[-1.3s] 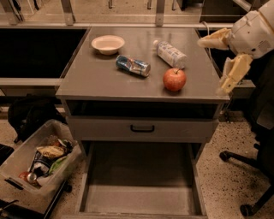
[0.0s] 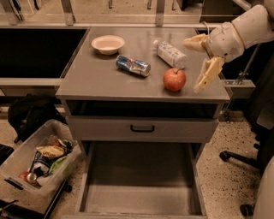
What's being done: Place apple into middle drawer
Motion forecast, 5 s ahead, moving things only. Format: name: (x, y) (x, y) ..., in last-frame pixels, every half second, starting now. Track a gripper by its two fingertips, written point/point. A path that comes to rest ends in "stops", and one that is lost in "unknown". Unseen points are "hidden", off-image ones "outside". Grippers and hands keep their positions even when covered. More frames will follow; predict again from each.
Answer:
red apple: (174, 80) (174, 80) (174, 80) (174, 80) (174, 80) (174, 80) (174, 79) (174, 78) (174, 74) (178, 72) (188, 73)
robot gripper: (197, 90)/(184, 43) (190, 92)/(178, 46) (184, 94)/(172, 49) (174, 101)/(163, 57) (169, 104)/(157, 62) (168, 99)/(158, 59) (168, 91)/(159, 55) (167, 85)/(160, 52) (164, 78)/(160, 56) (162, 73)/(160, 63) (162, 69)/(160, 66)

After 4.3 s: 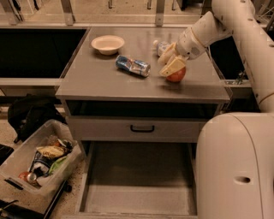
red apple: (175, 71) (185, 73) (189, 70) (194, 65) (205, 61) (208, 60) (197, 60) stops
robot gripper: (162, 74)/(160, 62) (162, 70)/(160, 65) (162, 69)/(160, 66) (162, 69)/(160, 66) (162, 69)/(160, 66) (164, 79)/(160, 58) (170, 85)/(163, 45) (186, 74)/(187, 31) (202, 64)/(208, 17) (198, 66)/(204, 22) (193, 69)/(199, 26)

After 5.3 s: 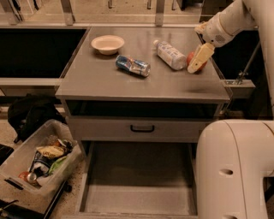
red apple: (197, 61) (197, 61) (197, 61) (197, 61) (197, 62) (194, 64) (193, 64) (195, 59) (199, 43) (208, 25) (208, 14)
robot gripper: (190, 71)/(196, 29) (190, 73)/(196, 34) (190, 76)/(197, 39) (190, 79)/(198, 46) (188, 77)/(196, 48) (188, 73)/(192, 54) (188, 72)/(191, 56) (189, 67)/(193, 50) (193, 53)/(197, 33) (201, 38)/(204, 14) (200, 27)/(205, 3)

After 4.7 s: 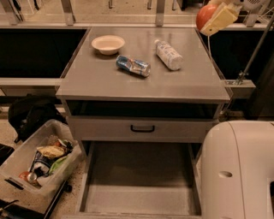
red apple: (211, 19) (208, 13) (213, 10) (220, 7) (223, 3) (229, 7) (244, 8) (256, 3) (267, 0) hidden hidden
robot gripper: (203, 32)/(207, 8) (200, 27)/(204, 2) (205, 23)/(209, 1) (212, 18)/(216, 0) (214, 13)/(219, 0) (220, 15)/(225, 0) (236, 14)/(238, 0) (246, 9)/(246, 0) outside outside outside

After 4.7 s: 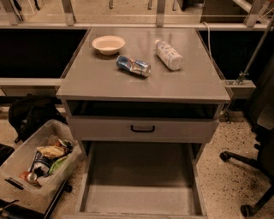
red apple: hidden hidden hidden hidden hidden hidden hidden (234, 138) (217, 159) (211, 166) (201, 174)
robot gripper: outside outside outside outside outside outside outside (217, 142)/(241, 125) (202, 162)/(224, 148) (197, 169)/(219, 156) (189, 176)/(208, 165)

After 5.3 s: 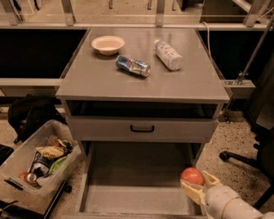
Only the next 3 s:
red apple: (192, 179) (173, 180) (163, 185) (155, 189) stops
robot gripper: (181, 181)/(200, 171) (163, 183)/(180, 173) (153, 188)/(169, 178) (146, 192)/(162, 182) stops

